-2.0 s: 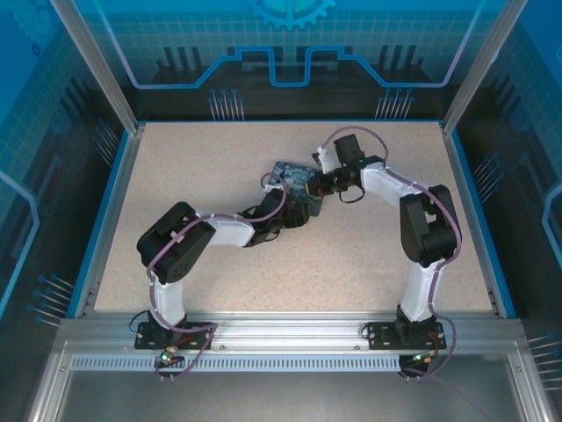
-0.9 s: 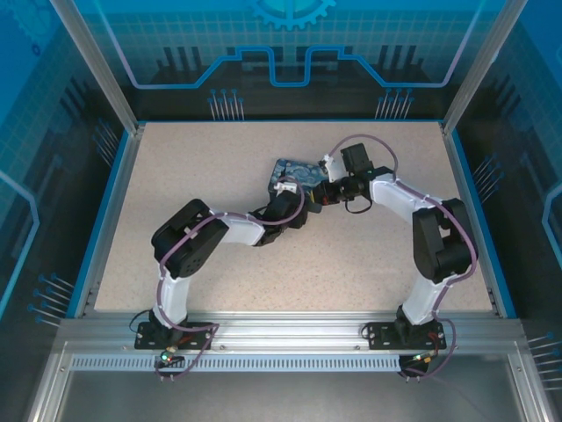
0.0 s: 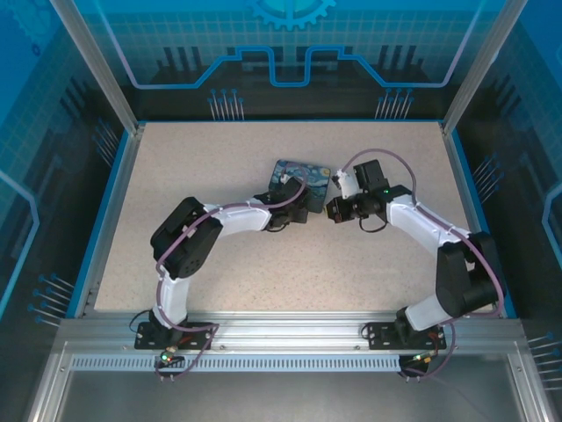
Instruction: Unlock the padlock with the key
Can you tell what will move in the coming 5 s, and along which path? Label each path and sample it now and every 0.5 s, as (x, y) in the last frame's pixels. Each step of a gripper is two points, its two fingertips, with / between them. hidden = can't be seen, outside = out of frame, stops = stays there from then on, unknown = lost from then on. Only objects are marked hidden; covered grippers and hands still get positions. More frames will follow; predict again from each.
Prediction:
small silver key: (324, 209) (324, 216) (325, 223) (331, 217) (334, 213) (334, 214) (333, 217) (330, 223) (327, 224) (323, 220) (318, 216)
robot's right gripper: (327, 213)/(327, 213) (326, 234)/(326, 234) (326, 230)/(326, 230) (335, 220)/(335, 220) (337, 219)/(337, 219) (337, 219)/(337, 219) (337, 219)/(337, 219) (336, 221)/(336, 221) (328, 238)/(328, 238) (320, 235)/(320, 235) (315, 227)/(315, 227)

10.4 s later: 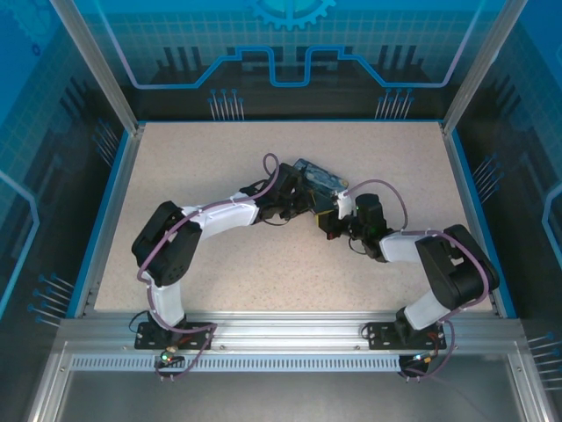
small silver key: (315, 213) (315, 211) (314, 210) (314, 208) (314, 208) (315, 206) (316, 202) stops
robot's right gripper: (317, 217)/(317, 217) (316, 215)/(316, 215) (316, 214)/(316, 214) (315, 212)/(315, 212) (315, 212)/(315, 212) (316, 208)/(316, 208) (318, 206)/(318, 206) stops

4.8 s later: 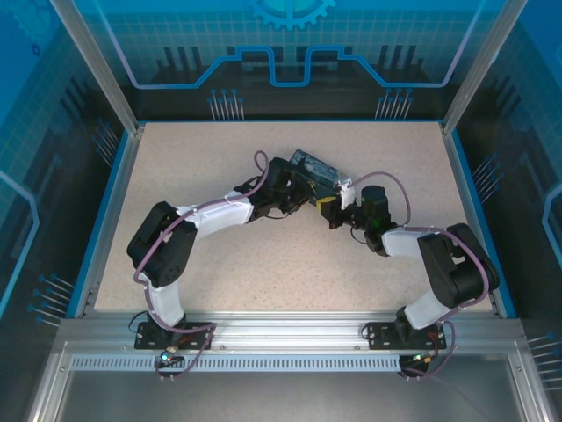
small silver key: (316, 200) (315, 200) (315, 200) (313, 200) (316, 207) (329, 213) (331, 203) (329, 203) (327, 202) (325, 201) (323, 198)
robot's right gripper: (318, 203)/(318, 203) (318, 203)/(318, 203) (318, 204)/(318, 204) (316, 201)/(316, 201) (319, 207)/(319, 207) (331, 213)/(331, 213) (333, 203)/(333, 203) (332, 205)/(332, 205) (327, 204)/(327, 204) (327, 202)/(327, 202) (327, 198)/(327, 198)

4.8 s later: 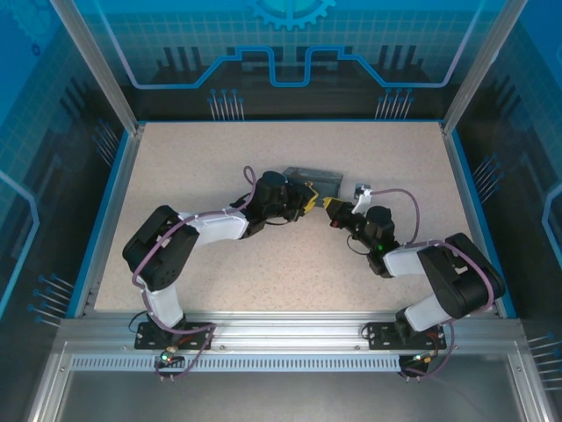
Starry Night tin box: (312, 187) (311, 187) (309, 187) (305, 186) (304, 186) (303, 186) (300, 184) (297, 182) (294, 180) (290, 179) (287, 181)
small blue padlock: (312, 192) (311, 192) (309, 192) (306, 191) (306, 191) (305, 192) (303, 193) (299, 193) (298, 192) (293, 193) (290, 197)
small silver key: (324, 200) (321, 198) (319, 198) (315, 197) (314, 198) (313, 199) (311, 200) (308, 199) (305, 198) (300, 199) (296, 203)
robot's left gripper: (314, 201)/(316, 197) (313, 202)/(315, 197) (312, 201)/(314, 197) (309, 200)/(310, 195) (307, 200)/(309, 196) (307, 201)/(309, 197) (305, 202)/(306, 198) (303, 201)/(305, 197) (301, 201)/(303, 197) (298, 201)/(299, 197) (294, 206)/(295, 202)
robot's right gripper: (328, 199)/(328, 199) (326, 198)/(326, 198) (323, 200)/(323, 200) (320, 199)/(320, 199) (319, 199)/(319, 199) (319, 200)/(319, 200) (316, 201)/(316, 201) (313, 200)/(313, 200) (307, 199)/(307, 199) (303, 200)/(303, 200) (300, 205)/(300, 205)

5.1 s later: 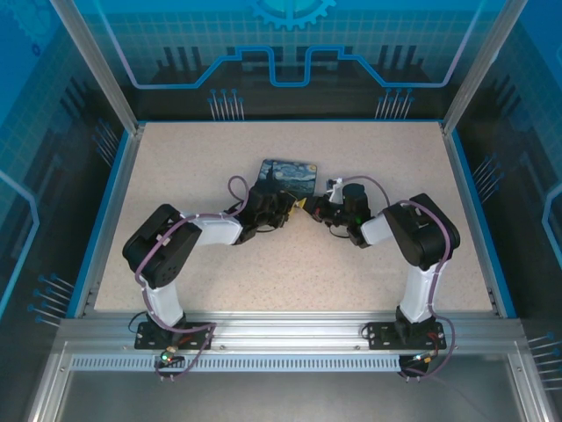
small blue padlock: (290, 198) (291, 201) (292, 203) (293, 206) (293, 207) (292, 209) (291, 210) (288, 209) hidden hidden hidden
small silver key: (296, 203) (298, 206) (300, 209) (301, 212) (300, 213) (299, 214) (304, 215) hidden hidden hidden hidden
robot's left gripper: (294, 206)/(295, 203) (293, 210)/(294, 206) (292, 212)/(294, 208) (302, 220)/(306, 211) (283, 226)/(290, 214) (243, 216)/(254, 205) (236, 216)/(249, 205) (214, 211)/(228, 196) (205, 215)/(218, 199) stops
robot's right gripper: (299, 205)/(299, 205) (299, 209)/(299, 209) (298, 210)/(298, 210) (299, 211)/(299, 211) (300, 214)/(300, 214) (300, 215)/(300, 215) (303, 216)/(308, 221) (290, 226)/(308, 220) (291, 229)/(304, 218) (288, 224)/(301, 214) (285, 215)/(297, 207)

